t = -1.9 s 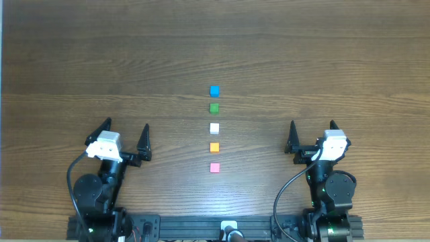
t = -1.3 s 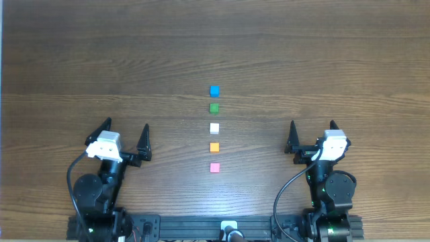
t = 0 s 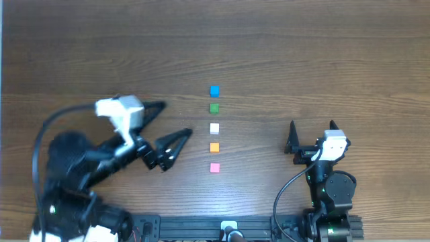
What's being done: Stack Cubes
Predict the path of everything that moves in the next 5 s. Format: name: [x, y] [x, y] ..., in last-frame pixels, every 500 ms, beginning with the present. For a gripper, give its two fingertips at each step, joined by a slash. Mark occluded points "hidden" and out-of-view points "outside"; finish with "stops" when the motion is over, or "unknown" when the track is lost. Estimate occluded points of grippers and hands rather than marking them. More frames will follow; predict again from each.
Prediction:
robot's left gripper: [167, 104]/[191, 128] [208, 138]/[239, 140] [202, 168]/[233, 162] [200, 166]/[228, 161] [202, 167]/[229, 166] [205, 167]/[223, 167] [209, 166]/[218, 167] [207, 165]/[213, 165] [212, 124]/[218, 123] [209, 121]/[215, 121] [209, 125]/[215, 125]

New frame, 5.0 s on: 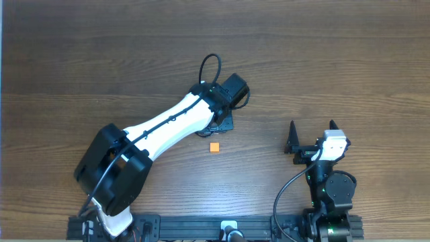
robot's left gripper: [209, 125]/[215, 125] [209, 126]/[215, 126] [211, 125]/[217, 125] [210, 126]/[216, 126] [210, 125]/[217, 125] [210, 125]/[217, 125] [207, 126]/[218, 126] [199, 130]/[228, 130] [203, 147]/[230, 147] [208, 151]/[220, 150] [211, 150]/[218, 149]

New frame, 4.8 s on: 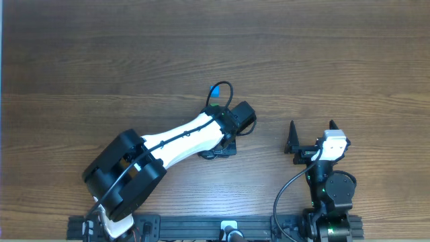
robot's left gripper: [211, 150]/[217, 150] [217, 130]/[224, 129] [211, 119]/[218, 119] [211, 125]/[218, 125] [211, 126]/[218, 125] [211, 126]/[218, 125] [211, 126]/[218, 125] [198, 127]/[229, 124] [176, 87]/[207, 75] [76, 52]/[116, 33] [81, 104]/[119, 103]

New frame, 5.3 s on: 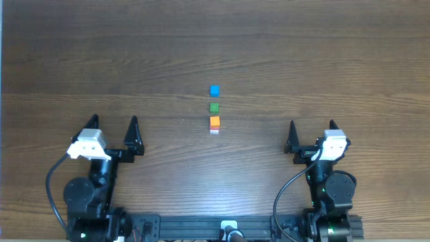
robot's left gripper: [94, 116]/[131, 116] [110, 119]/[144, 124] stops
robot's right gripper: [292, 124]/[328, 123] [292, 124]/[328, 123] [292, 124]/[328, 123] [292, 124]/[328, 123] [288, 120]/[322, 120] [265, 82]/[299, 83] [211, 87]/[244, 85] [196, 102]/[226, 100] [199, 107]/[227, 106] [203, 109]/[225, 109] [208, 109]/[218, 109]

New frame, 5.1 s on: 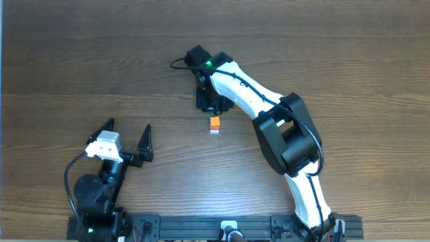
robot's right gripper: [208, 110]/[216, 110] [210, 110]/[214, 110] [212, 96]/[216, 96] [209, 114]/[214, 114] [210, 120]/[215, 120] [210, 120]/[214, 120] [210, 120]/[214, 120] [210, 120]/[214, 120] [210, 120]/[214, 120] [208, 122]/[220, 122] [203, 121]/[225, 120]

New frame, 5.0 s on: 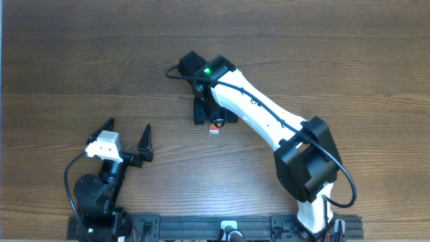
robot's right gripper: [203, 121]/[225, 120] [203, 87]/[226, 86] [203, 93]/[223, 91] [206, 94]/[224, 92] [211, 94]/[219, 93] [213, 91]/[217, 91] [215, 88]/[219, 88] [213, 114]/[217, 113] [209, 118]/[213, 117] stops

